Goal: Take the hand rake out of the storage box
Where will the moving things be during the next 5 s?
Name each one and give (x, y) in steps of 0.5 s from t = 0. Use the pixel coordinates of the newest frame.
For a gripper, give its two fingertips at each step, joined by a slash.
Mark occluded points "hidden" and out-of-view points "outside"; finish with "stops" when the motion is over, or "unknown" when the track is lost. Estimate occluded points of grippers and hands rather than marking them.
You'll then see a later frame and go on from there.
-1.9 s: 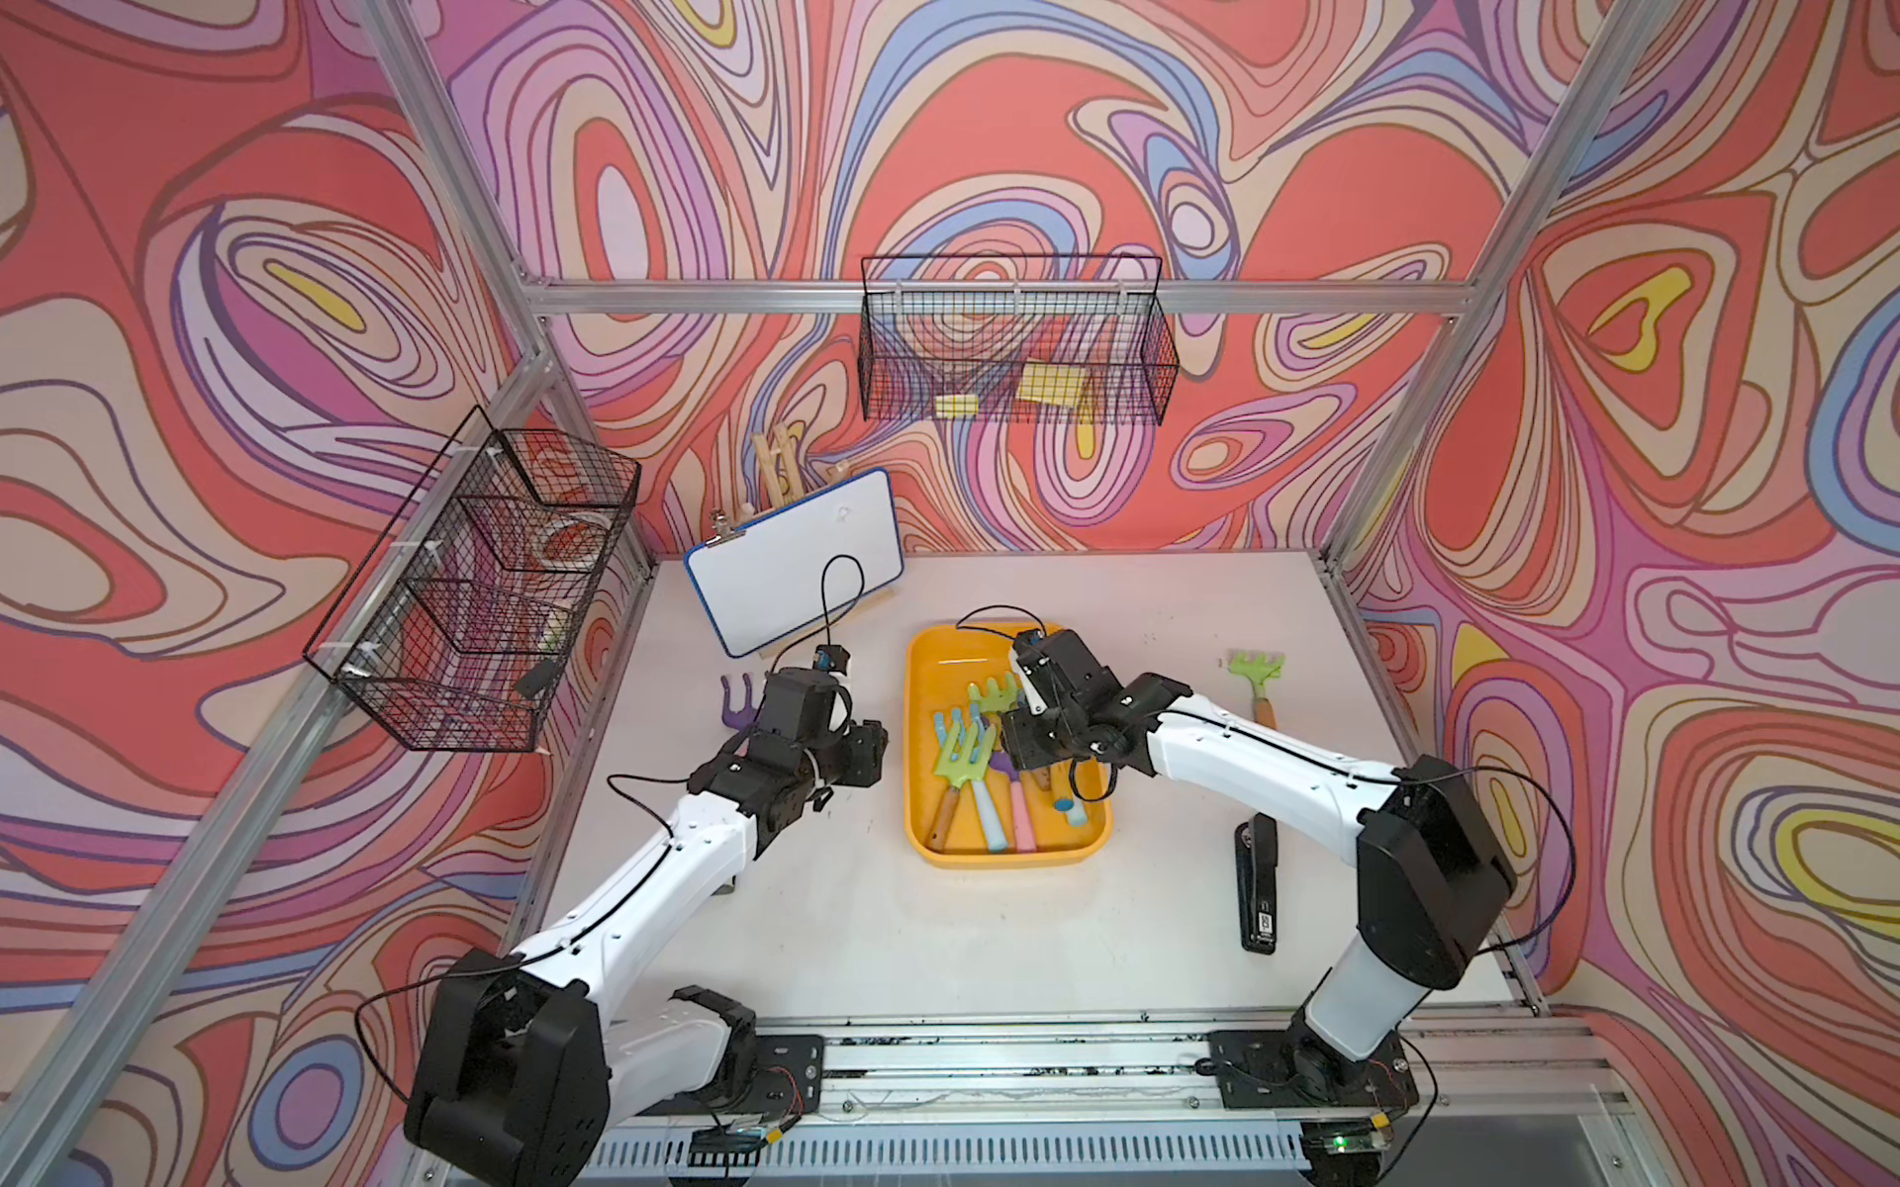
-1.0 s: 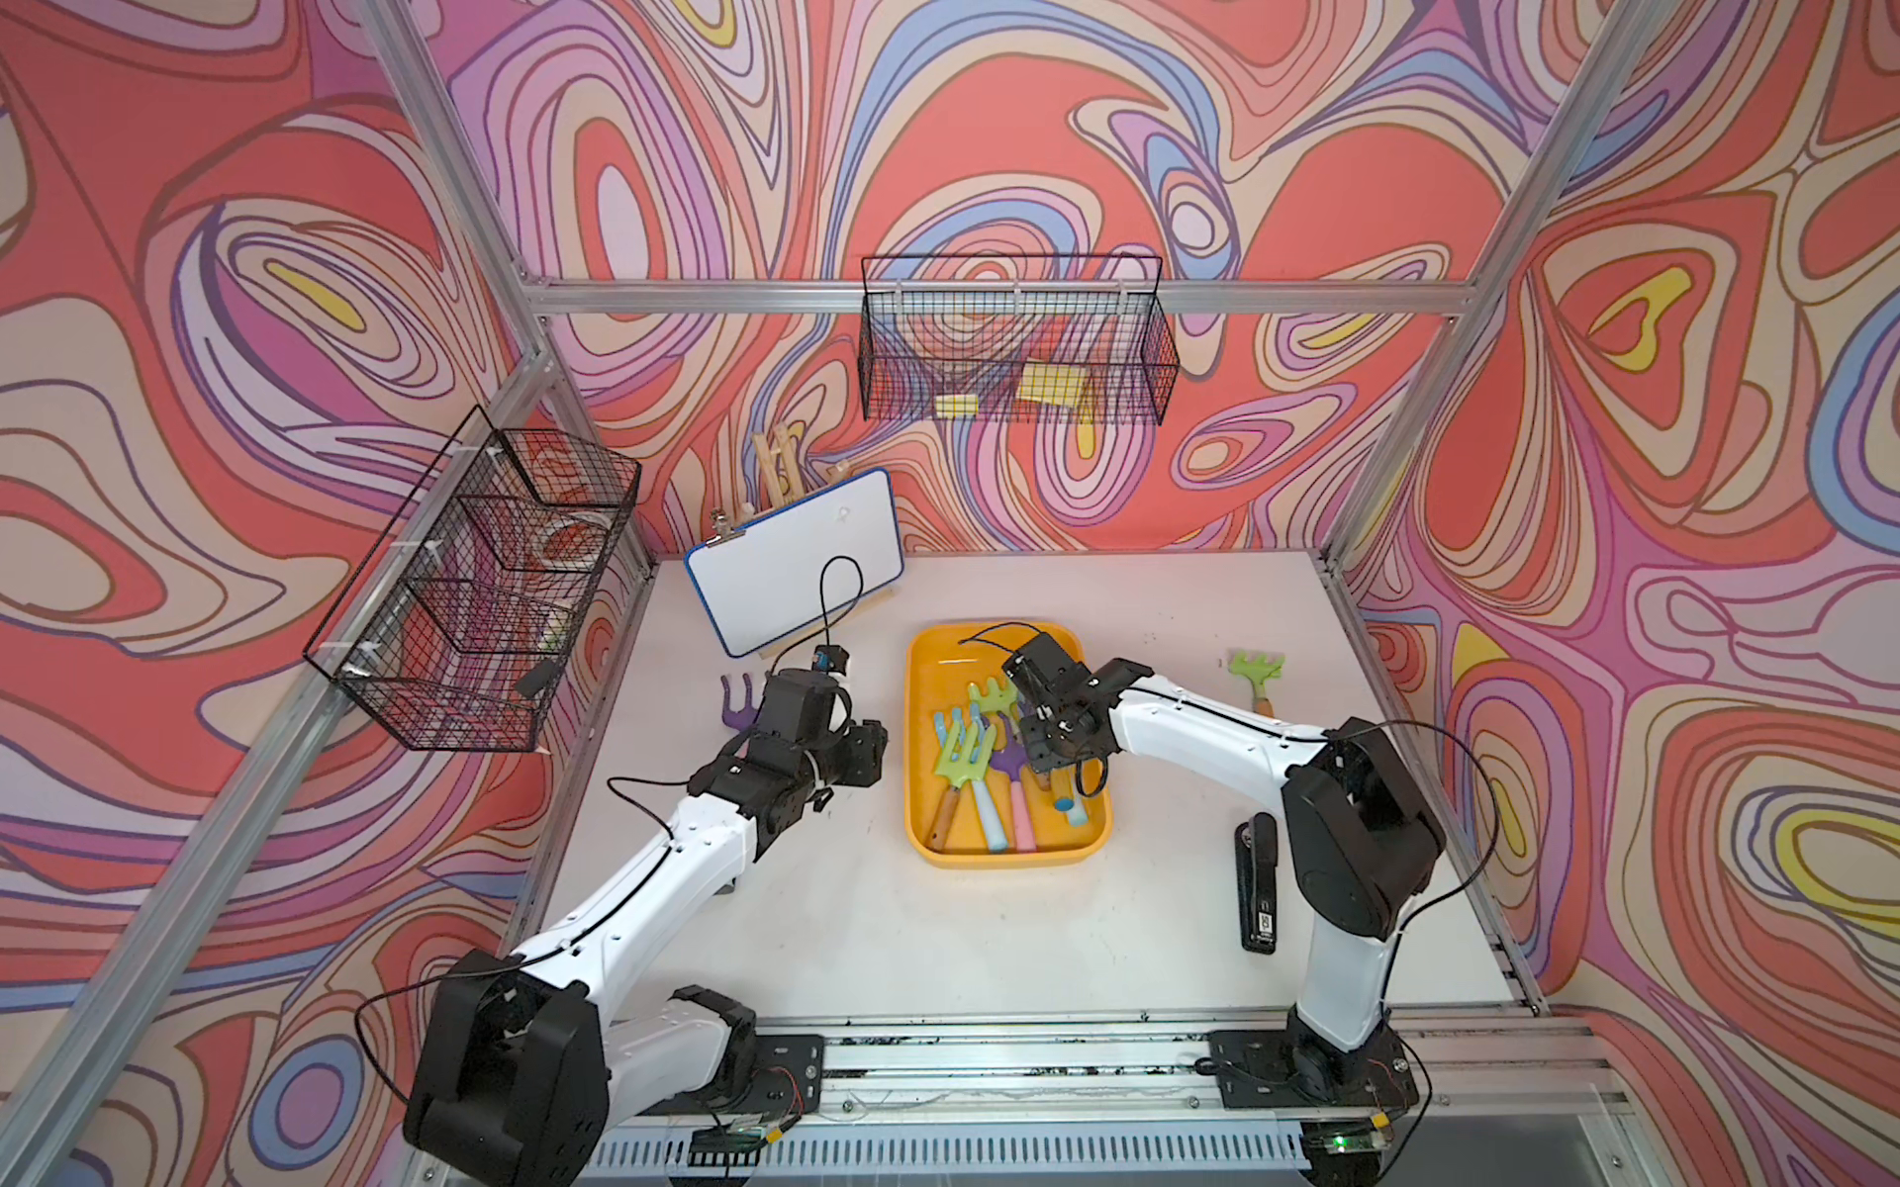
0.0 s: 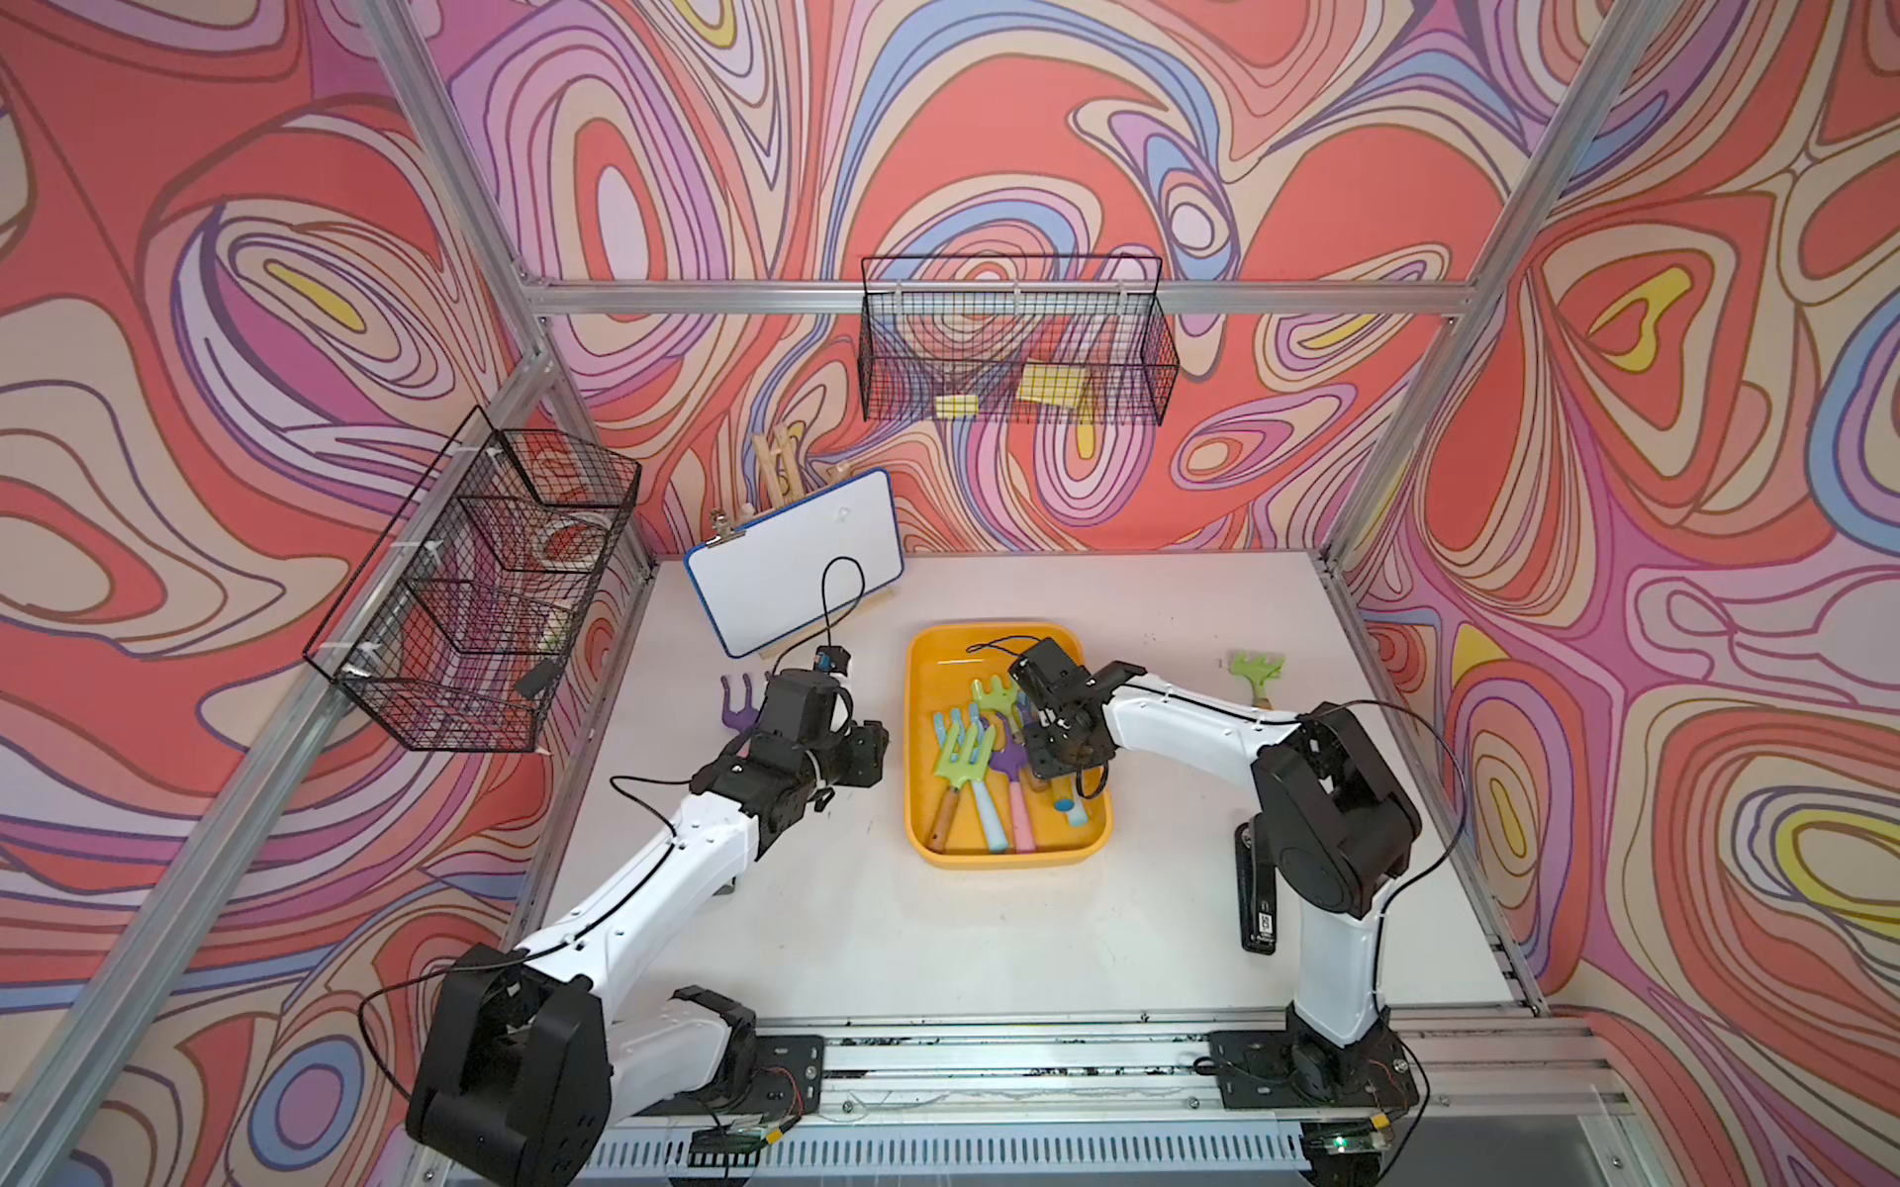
dark blue hand rake with yellow handle: (1045, 754) (1047, 747) (1053, 722) (1074, 689) (1115, 670) (1176, 665) (1209, 674) (1229, 682) (1232, 704) stops
robot's right gripper: (1043, 761)/(1070, 755) (1052, 763)/(1068, 759) (1059, 742)/(1075, 739) (1070, 708)/(1088, 704) (1120, 690)/(1139, 687) (1177, 687)/(1196, 685) (1207, 696)/(1226, 693) (1223, 687)/(1242, 684) (1226, 694)/(1245, 691) (1219, 709)/(1252, 706) (1221, 719)/(1242, 719)

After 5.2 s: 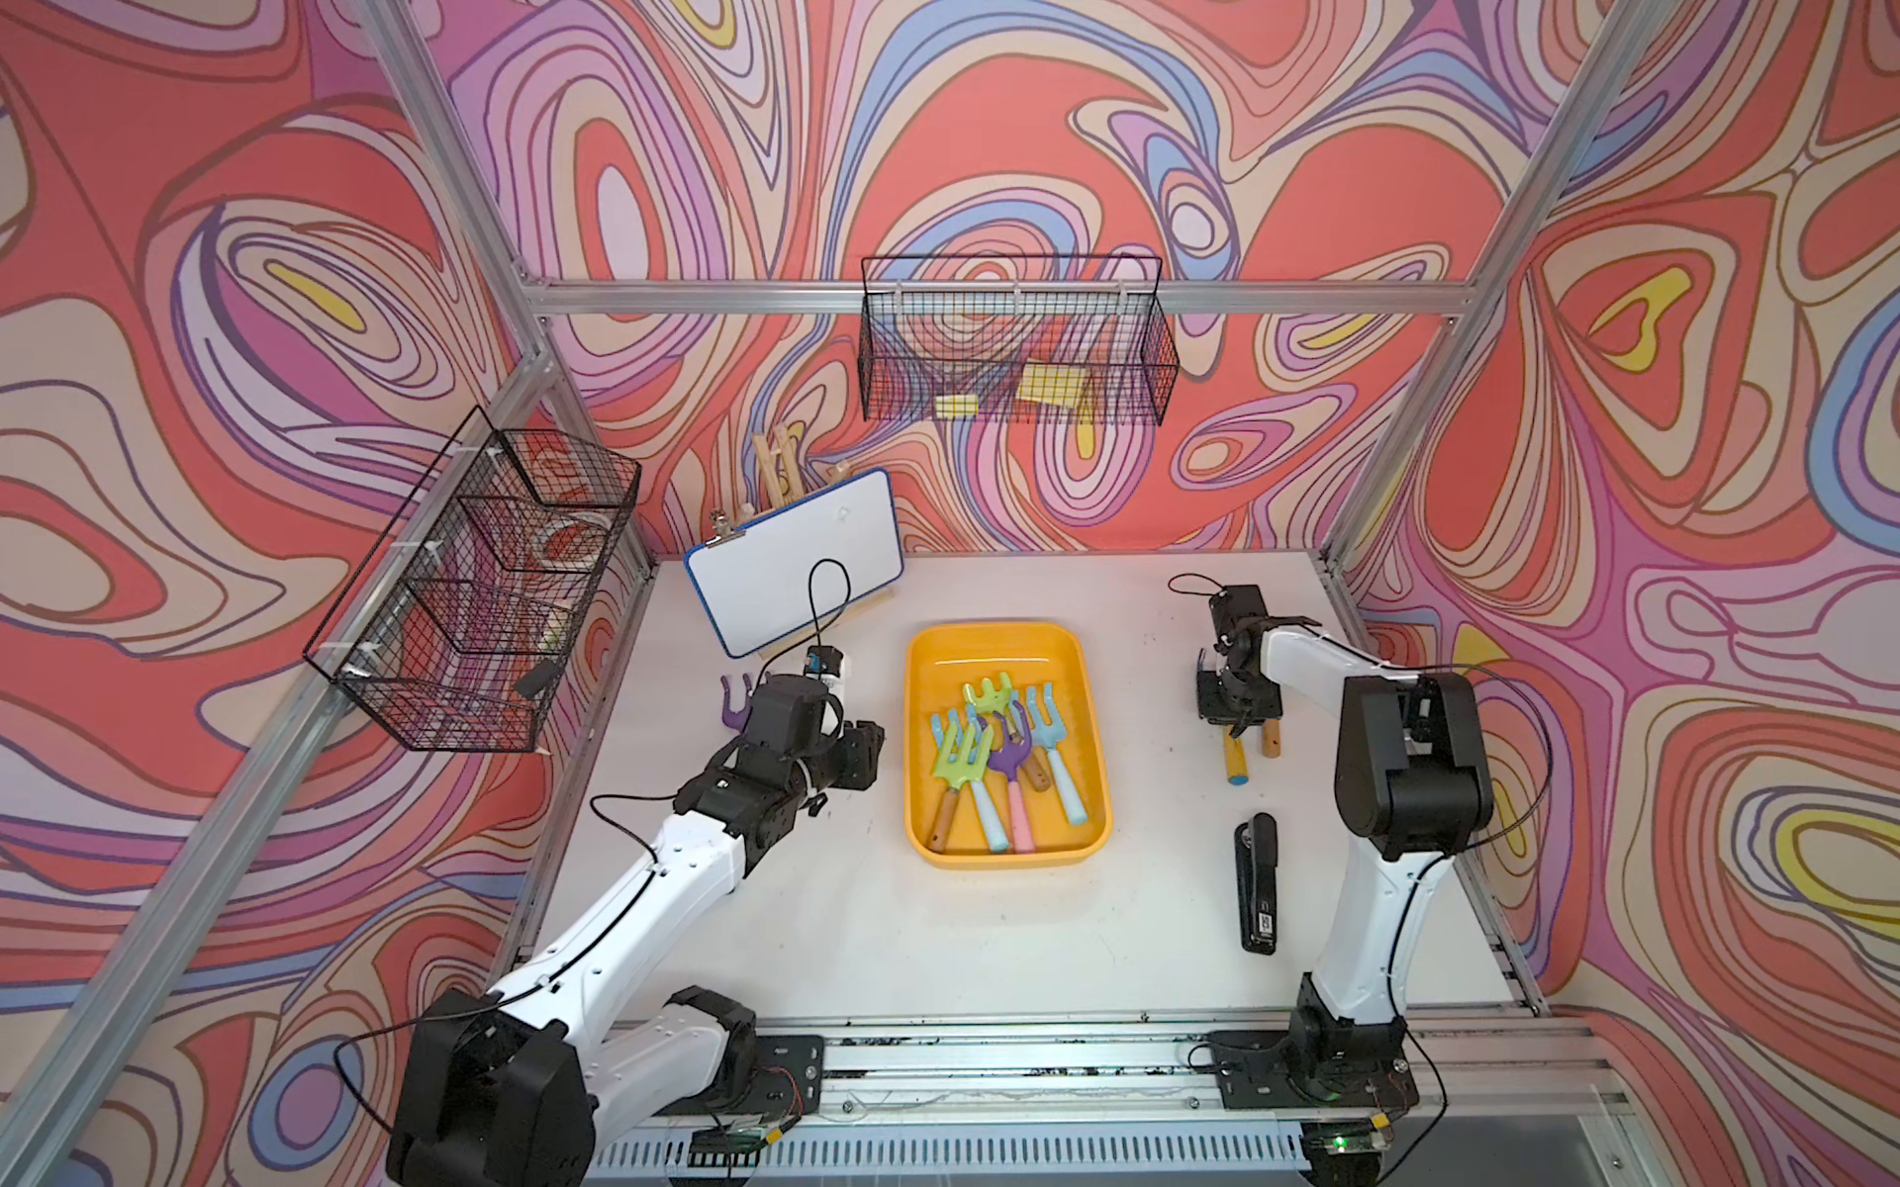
robot's right gripper: (1220, 719)/(1235, 720) (1216, 709)/(1229, 710) (1213, 706)/(1227, 707) (1206, 710)/(1233, 709) (1182, 661)/(1235, 661) (1099, 677)/(1132, 671) (1014, 776)/(1043, 763) (991, 818)/(1022, 803) (1002, 824)/(1035, 809) (999, 818)/(1022, 808) (1009, 804)/(1025, 797)

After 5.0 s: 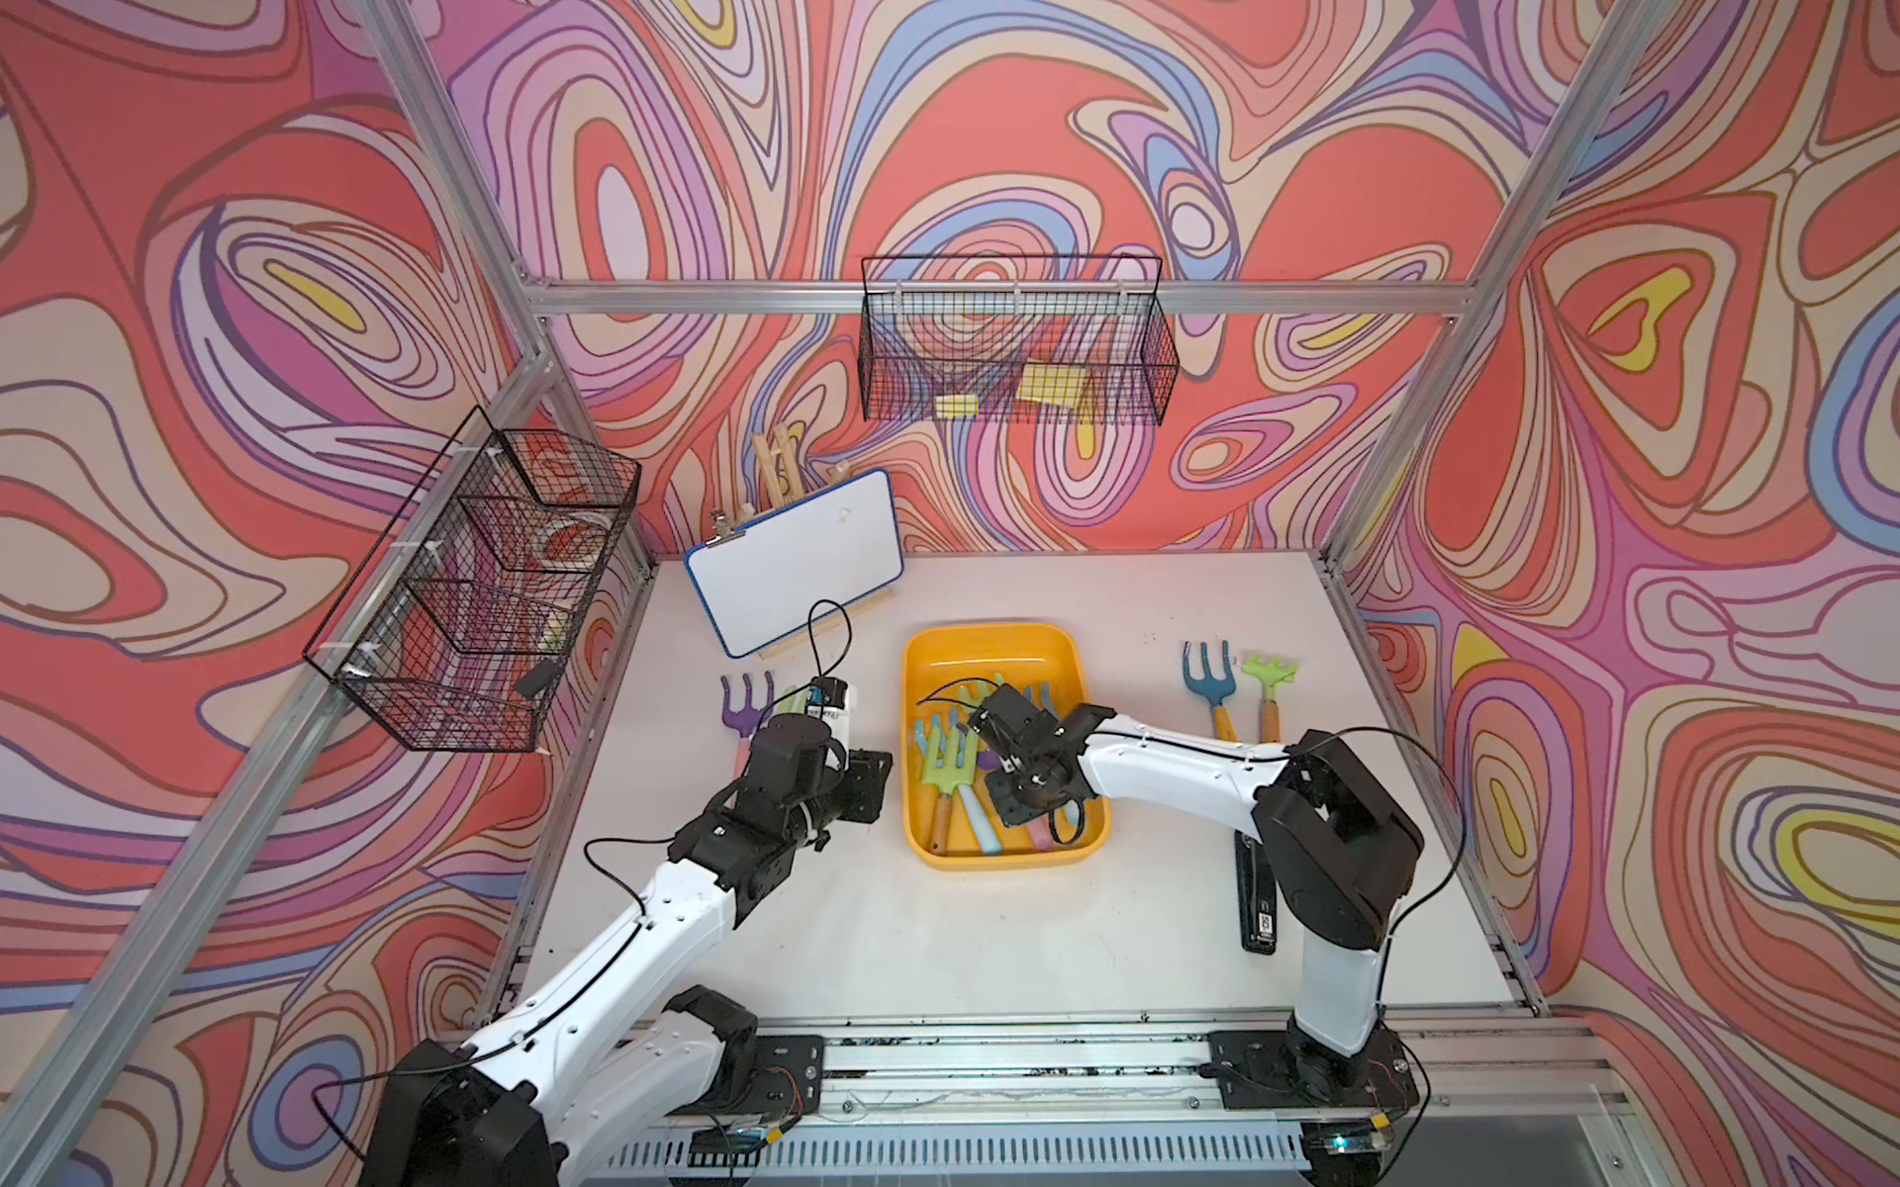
purple hand rake with pink handle: (1015, 777) (1012, 751) (1024, 718) (1061, 677) (1108, 672) (1150, 673) (1158, 678) (1158, 685) stops
robot's right gripper: (1010, 802)/(1026, 795) (1014, 773)/(1031, 767) (1022, 742)/(1039, 736) (1055, 706)/(1073, 701) (1115, 689)/(1133, 685) (1150, 689)/(1169, 685) (1156, 687)/(1174, 683) (1151, 695)/(1168, 692) (1157, 706)/(1173, 703) stops

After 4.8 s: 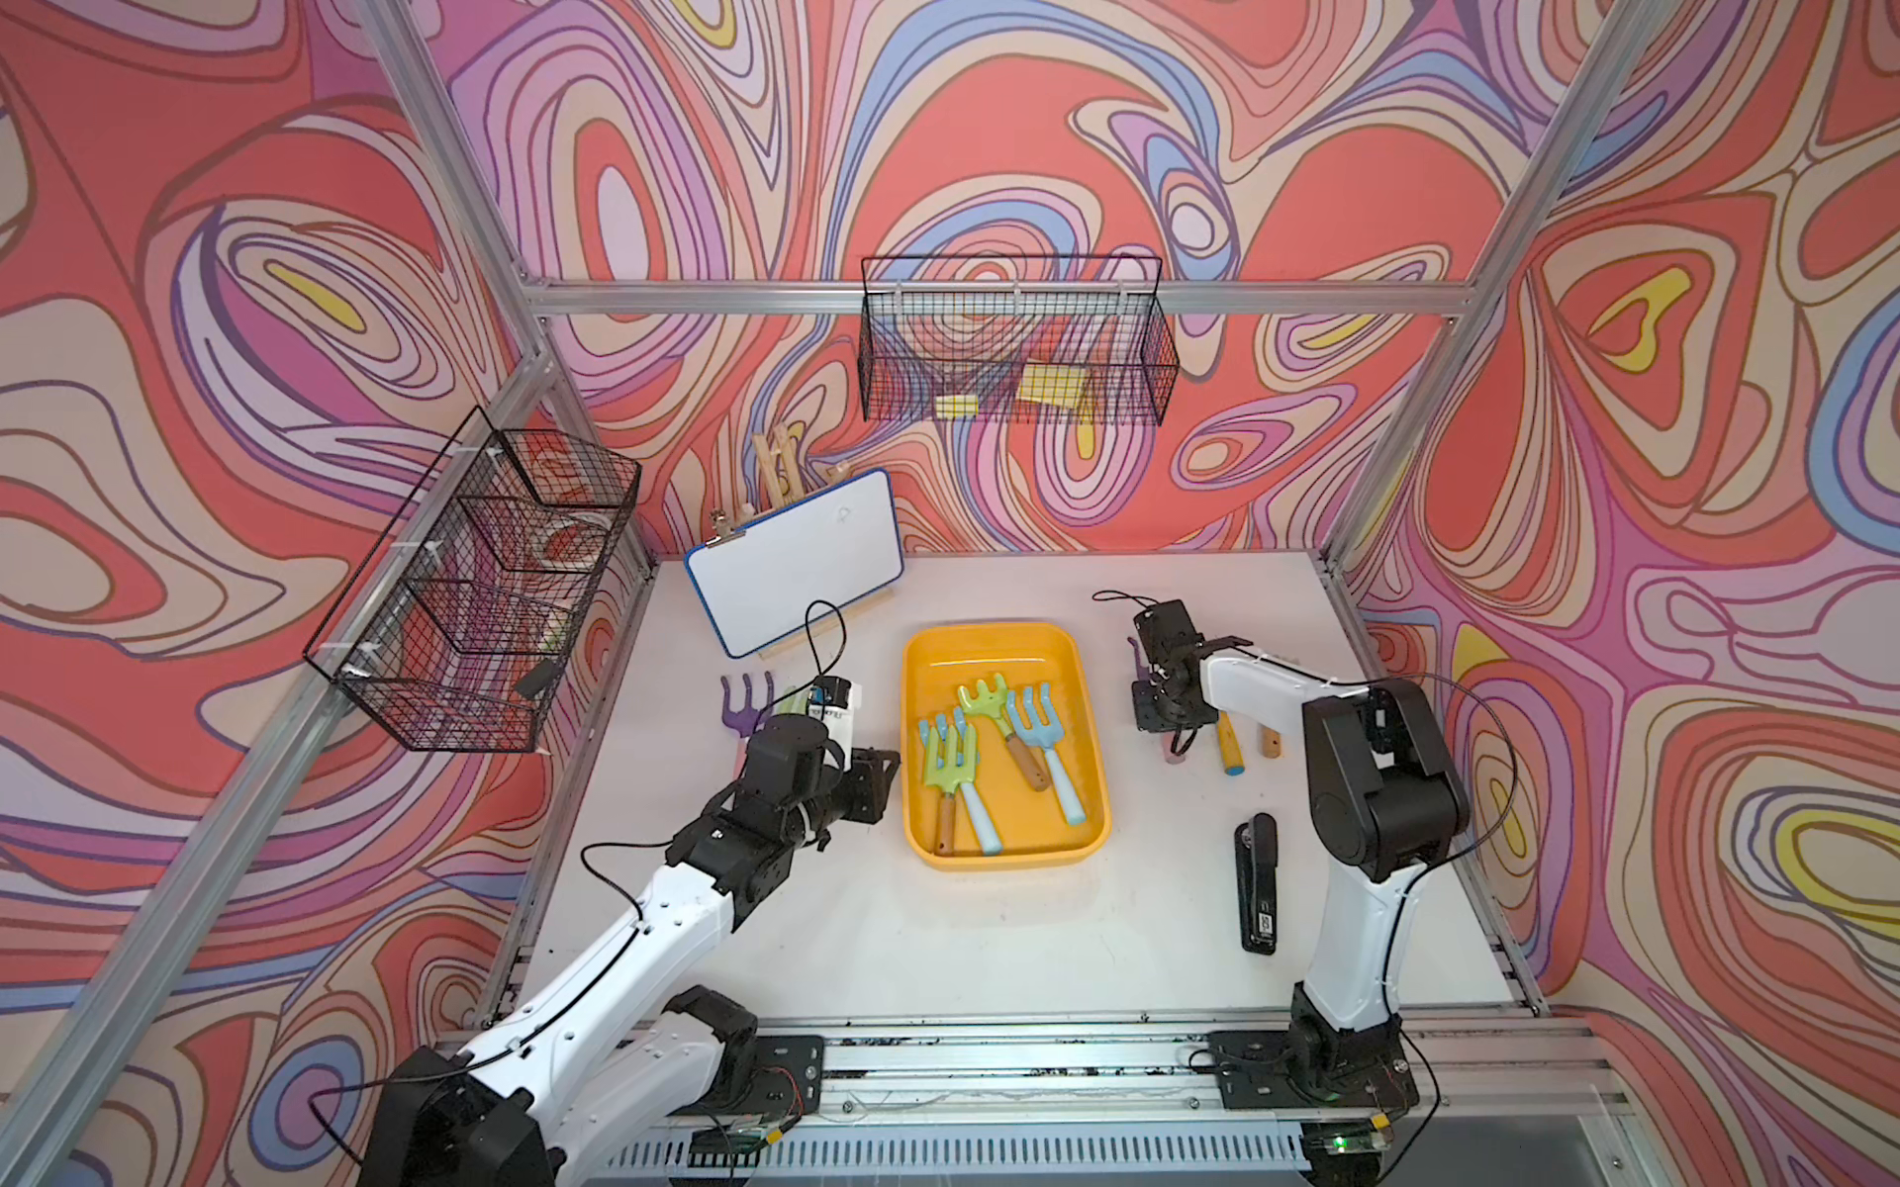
robot's left gripper: (873, 755)/(898, 758) (872, 754)/(896, 757) (870, 759)/(896, 762) (875, 735)/(913, 739) (917, 727)/(956, 736) (925, 762)/(964, 772) (935, 799)/(980, 812) (942, 813)/(982, 824) (936, 807)/(977, 818) (945, 812)/(967, 818) (945, 801)/(961, 806)
robot's right gripper: (1158, 717)/(1174, 716) (1158, 719)/(1175, 717) (1151, 726)/(1187, 725) (1144, 664)/(1206, 671) stops

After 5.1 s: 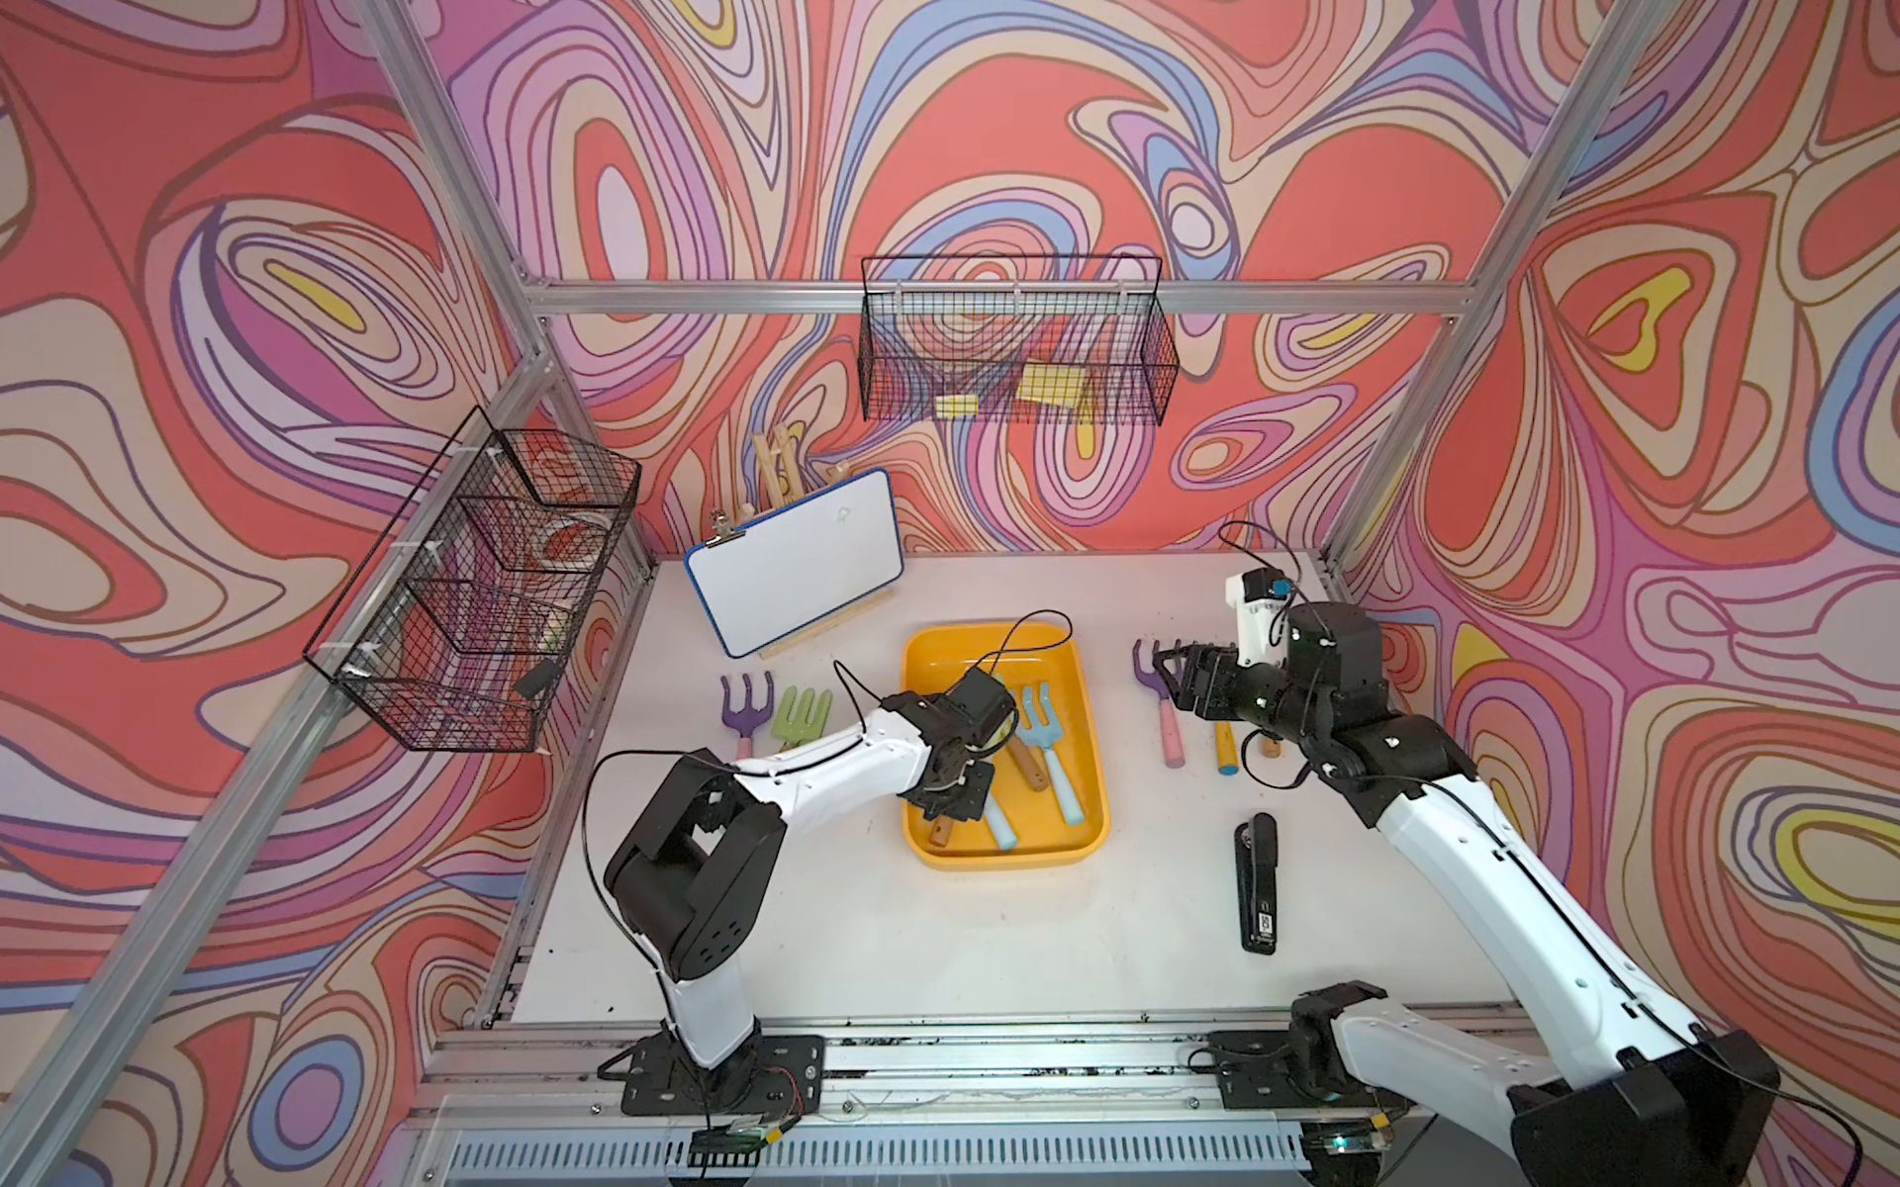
green hand fork with wooden handle: (947, 775) (953, 754) (906, 730) (858, 706) (846, 727) (846, 745) (840, 754) (840, 760) (834, 757) stops
robot's left gripper: (946, 796)/(962, 801) (954, 774)/(971, 779) (918, 725)/(936, 729) (854, 720)/(872, 723) (838, 742)/(854, 744) (839, 759)/(855, 761) (829, 771)/(845, 773) (829, 775)/(845, 778) (825, 773)/(840, 775) (816, 766)/(832, 768) (804, 759)/(840, 763)
robot's right gripper: (1156, 658)/(1201, 661) (1155, 658)/(1199, 661) (1150, 663)/(1192, 665) (1124, 664)/(1163, 663) (1098, 679)/(1140, 676) (1090, 685)/(1132, 682) stops

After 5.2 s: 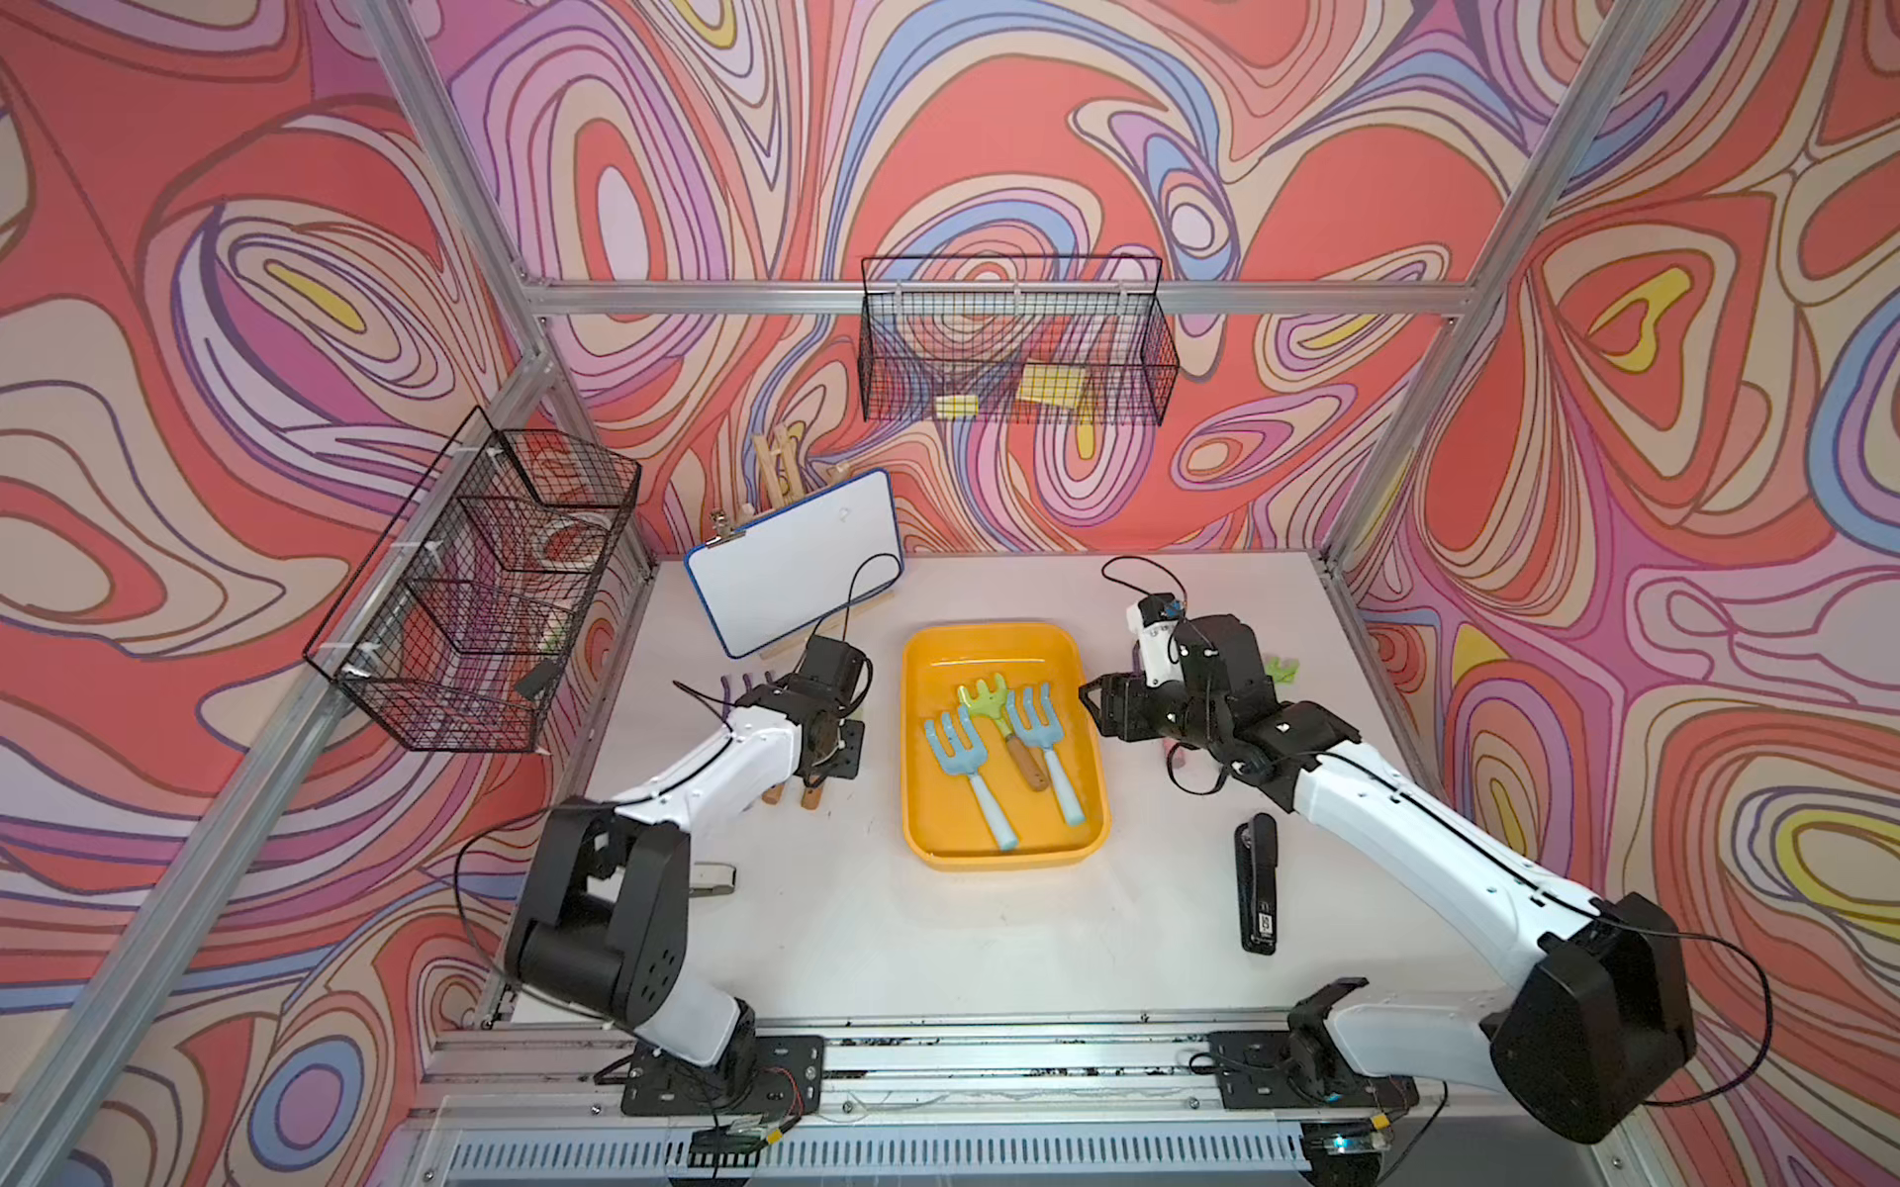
green hand rake with wooden handle: (1006, 733) (1006, 733) (1006, 733) (1006, 733) (1004, 733) (1002, 733) (1002, 723) (1011, 698) (1030, 676) (1069, 659) (1119, 644)
robot's left gripper: (807, 748)/(846, 754) (859, 735)/(899, 738) (870, 753)/(909, 755) (857, 739)/(893, 740) (856, 738)/(892, 740) (857, 735)/(891, 737) (866, 742)/(899, 744) stops
robot's right gripper: (1080, 692)/(1126, 687) (1020, 681)/(1061, 670) (993, 755)/(1028, 739) (1008, 765)/(1036, 750) (1010, 773)/(1036, 759) (1008, 766)/(1025, 756) (1015, 761)/(1031, 752) (1017, 742)/(1034, 733) (1034, 707)/(1052, 699) (1078, 696)/(1097, 691) (1110, 686)/(1129, 683)

